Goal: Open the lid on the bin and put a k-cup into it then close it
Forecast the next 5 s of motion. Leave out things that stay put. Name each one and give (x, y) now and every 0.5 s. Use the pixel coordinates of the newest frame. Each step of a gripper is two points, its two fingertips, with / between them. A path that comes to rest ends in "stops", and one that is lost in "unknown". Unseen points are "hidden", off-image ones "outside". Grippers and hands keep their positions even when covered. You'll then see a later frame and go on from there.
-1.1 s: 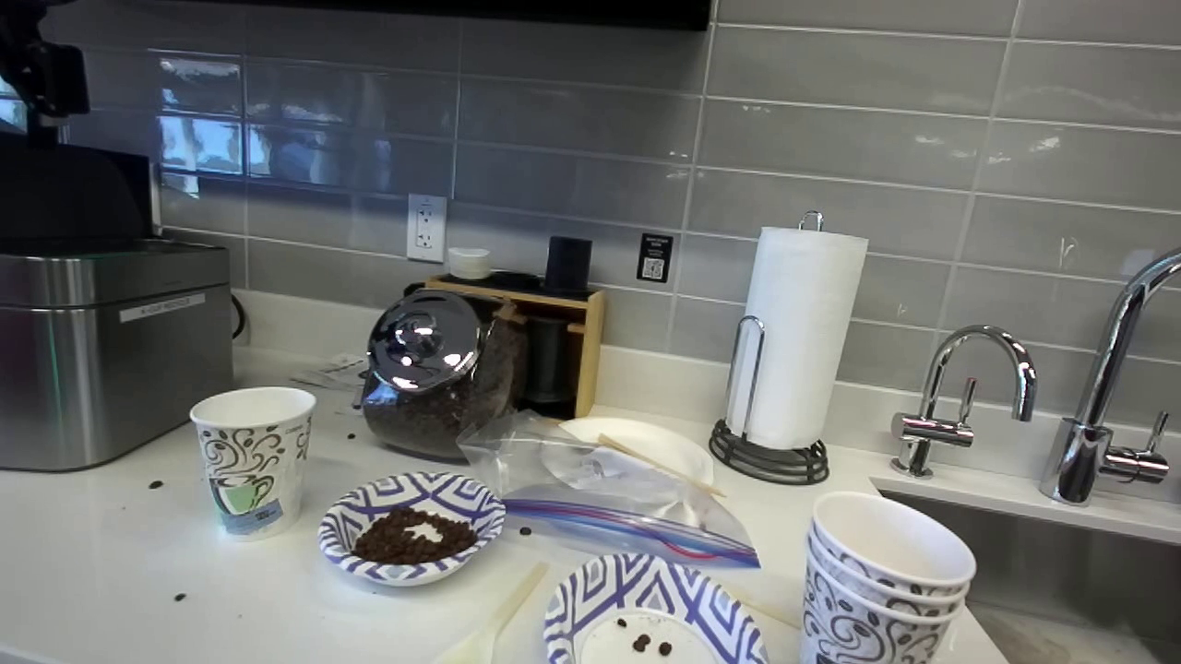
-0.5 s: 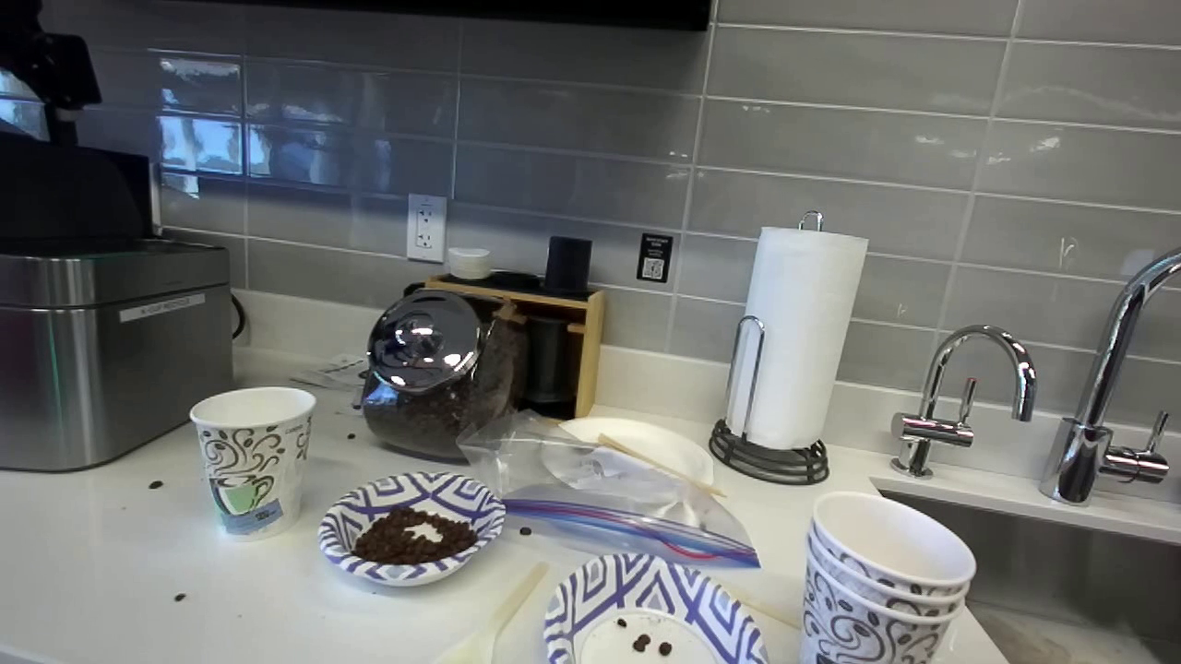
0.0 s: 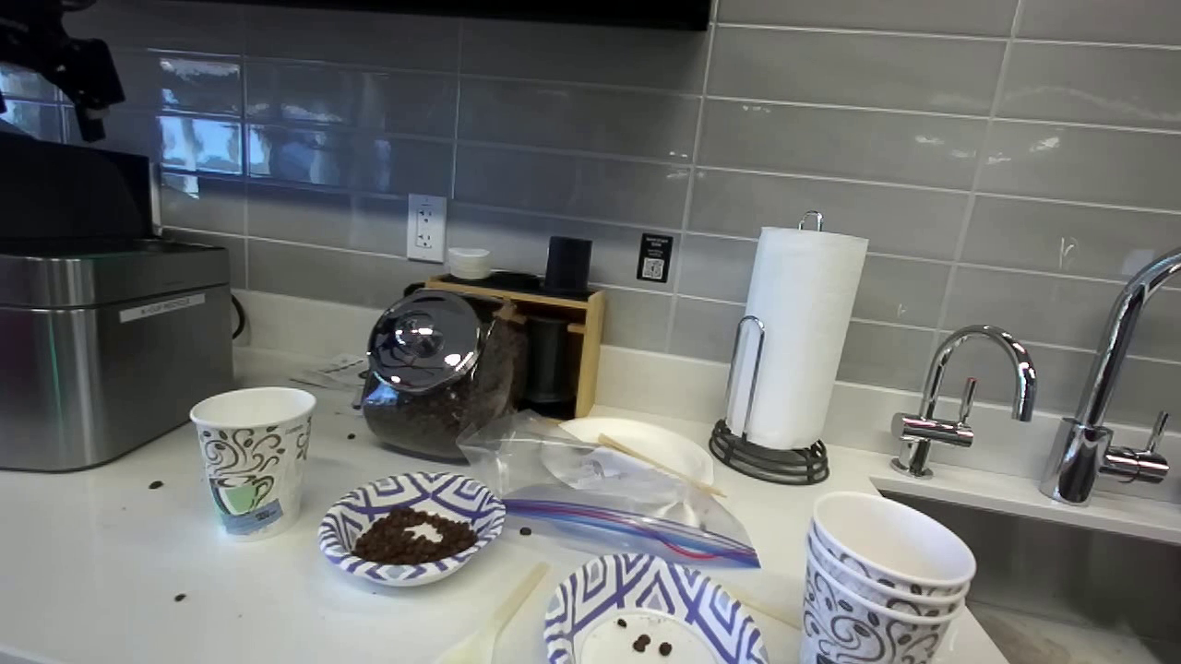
dark bin lid: (41, 190) (41, 190) (41, 190) (41, 190) (41, 190) (40, 190) (34, 191) (27, 197) (43, 221) (74, 244) (74, 245)
gripper: (97, 138)/(4, 114) (101, 136)/(8, 110) (95, 149)/(4, 119) (72, 153)/outside (76, 161)/outside (71, 170)/outside (52, 169)/outside (28, 143)/outside (43, 149)/outside (47, 143)/outside (62, 118)/outside

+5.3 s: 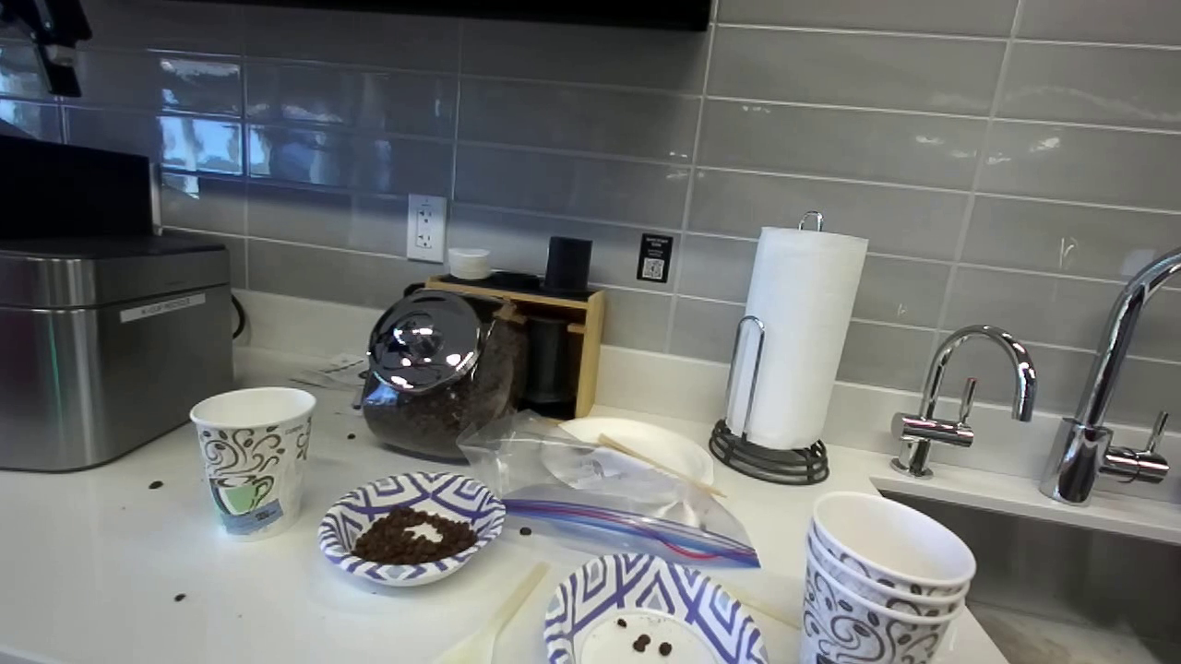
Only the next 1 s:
gripper: (72, 95)/outside (89, 66)/(11, 63) (100, 64)/(22, 58)

